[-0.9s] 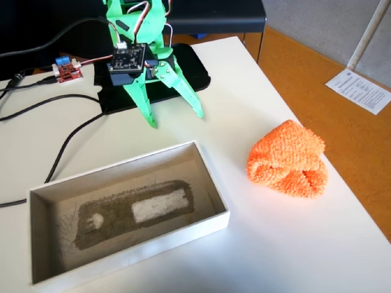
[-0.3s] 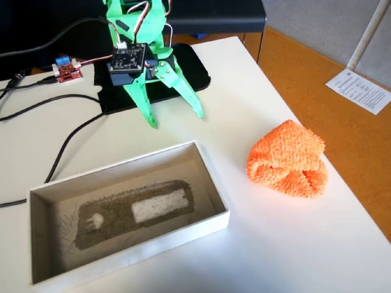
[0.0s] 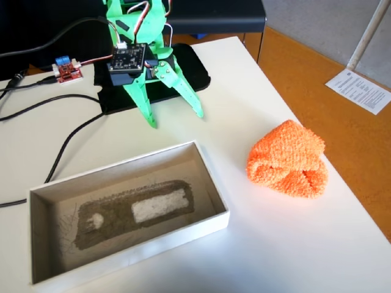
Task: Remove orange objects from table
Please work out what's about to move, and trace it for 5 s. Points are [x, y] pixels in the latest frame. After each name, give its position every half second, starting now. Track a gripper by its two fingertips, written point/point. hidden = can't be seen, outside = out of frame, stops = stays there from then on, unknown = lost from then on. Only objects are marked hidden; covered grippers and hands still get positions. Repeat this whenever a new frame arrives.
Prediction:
fuzzy orange sock bundle: [287, 160] [287, 160] [287, 160] [287, 160] [287, 160] [287, 160] [286, 161] [285, 163] [284, 166] [296, 136] [205, 74]
green gripper: [155, 128]/[202, 117] [155, 128]/[202, 117] [155, 128]/[202, 117] [155, 128]/[202, 117] [155, 128]/[202, 117] [155, 129]/[203, 114] [179, 140]/[224, 120] [218, 158]/[257, 133] [258, 175]/[291, 147] [267, 144]/[305, 108] [153, 68]/[235, 40]

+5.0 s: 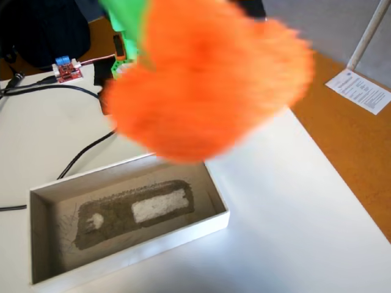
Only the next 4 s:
fuzzy orange sock bundle: [205, 74] [24, 116] [66, 137] [72, 165] [184, 118] [345, 21] hidden hidden hidden
green gripper: [153, 68]/[235, 40] [0, 85]/[35, 101] [40, 104]/[83, 115] [50, 139]/[87, 148] [169, 101]/[201, 100] [312, 28]/[346, 16] [246, 66]/[288, 54] [179, 105]/[229, 93] [139, 128]/[194, 117]

